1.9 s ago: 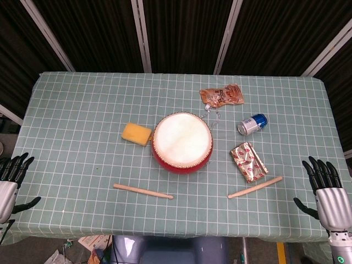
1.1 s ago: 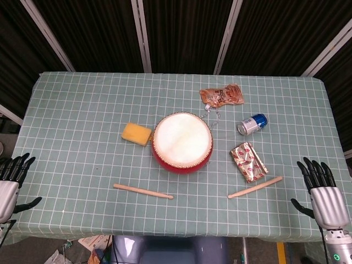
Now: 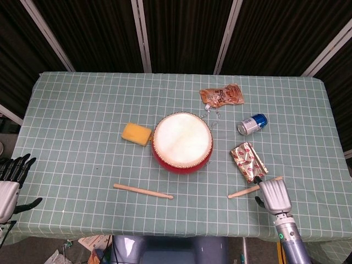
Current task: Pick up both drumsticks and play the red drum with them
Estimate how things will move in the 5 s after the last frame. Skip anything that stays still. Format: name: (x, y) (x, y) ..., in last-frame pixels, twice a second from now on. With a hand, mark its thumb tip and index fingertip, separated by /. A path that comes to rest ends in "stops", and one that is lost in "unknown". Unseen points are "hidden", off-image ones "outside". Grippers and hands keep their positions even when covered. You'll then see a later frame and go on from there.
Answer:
wooden drumstick: (255, 188) (255, 188) (255, 188) (255, 188) (256, 190) (255, 191) (256, 183) (265, 178) (267, 177) (268, 175) (271, 175)
left robot hand: (42, 198)/(36, 158) (43, 198)/(36, 158) (43, 198)/(37, 158) (43, 198)/(36, 157) (43, 197)/(36, 157) (43, 197)/(36, 157) (43, 197)/(37, 157) (49, 196)/(44, 158) (70, 191)/(72, 163) (94, 188)/(98, 171) (119, 191)/(122, 181)
right robot hand: (255, 197)/(255, 182) (261, 188)/(260, 177) (268, 187)/(268, 176) (267, 188)/(266, 178) (267, 190)/(266, 182) (267, 192)/(266, 185) (269, 188)/(271, 182) (278, 186)/(282, 182) (280, 186)/(284, 182) (281, 186)/(286, 181) (283, 185)/(288, 180)

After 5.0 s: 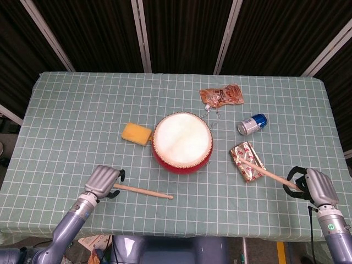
wooden drumstick: (144, 191) (144, 191) (144, 191) (144, 187) (136, 173) (125, 137) (129, 120) (124, 114) (114, 116) (123, 121) (147, 117)
wooden drumstick: (271, 175) (272, 174) (272, 174) (272, 174) (272, 174) (262, 165) (239, 151) (229, 128) (224, 144) (237, 131) (253, 128)
left robot hand: (119, 191)/(122, 181) (127, 194)/(129, 184) (130, 193)/(132, 185) (130, 187)/(131, 182) (121, 174)/(120, 169) (109, 137)/(108, 132) (114, 121)/(112, 116) (109, 115)/(107, 110) (99, 118)/(98, 113) (108, 121)/(106, 116) (131, 116)/(129, 111)
right robot hand: (283, 185)/(288, 180) (284, 185)/(289, 180) (284, 185)/(289, 180) (284, 185)/(289, 180) (283, 184)/(288, 179) (274, 174)/(279, 169) (253, 159)/(257, 153) (243, 137)/(247, 132) (233, 149)/(235, 143) (248, 139)/(251, 134) (267, 138)/(271, 133)

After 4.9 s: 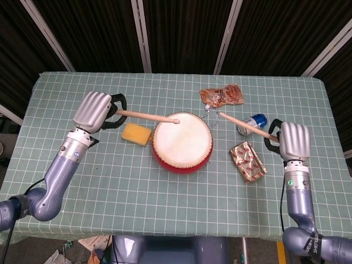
wooden drumstick: (142, 116) (164, 122) (153, 125) (140, 108) (123, 96) (115, 98) (137, 107) (150, 121) (141, 136) (128, 153) (119, 169)
wooden drumstick: (251, 128) (260, 129) (263, 129) (241, 126) (220, 136) (218, 142) (238, 133) (253, 128) (256, 129) (254, 155) (250, 184)
left robot hand: (126, 116)/(125, 110) (149, 120)/(148, 116) (138, 126)/(139, 120) (124, 109)/(123, 104) (107, 98)/(105, 93) (100, 101)/(98, 95) (121, 108)/(120, 102) (136, 122)/(136, 116) (127, 137)/(129, 132) (115, 155)/(116, 149) (107, 171)/(106, 166)
right robot hand: (265, 138)/(269, 133) (273, 140)/(278, 135) (275, 139)/(280, 135) (256, 136)/(261, 130) (235, 142)/(237, 137) (234, 146)/(233, 139) (253, 141)/(256, 135) (266, 138)/(270, 134) (269, 140)/(274, 135) (267, 164)/(271, 159) (263, 189)/(266, 184)

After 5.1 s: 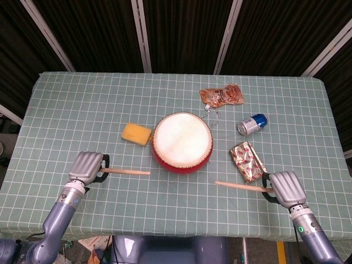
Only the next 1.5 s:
wooden drumstick: (119, 171) (122, 177) (124, 180) (124, 181)
wooden drumstick: (249, 188) (250, 193) (245, 193) (244, 193)
left robot hand: (108, 173)/(107, 168) (111, 179)/(111, 170) (107, 183)/(112, 156) (84, 185)/(85, 148)
right robot hand: (262, 192)/(265, 187) (264, 197)/(265, 192) (269, 196)/(265, 177) (276, 188)/(275, 156)

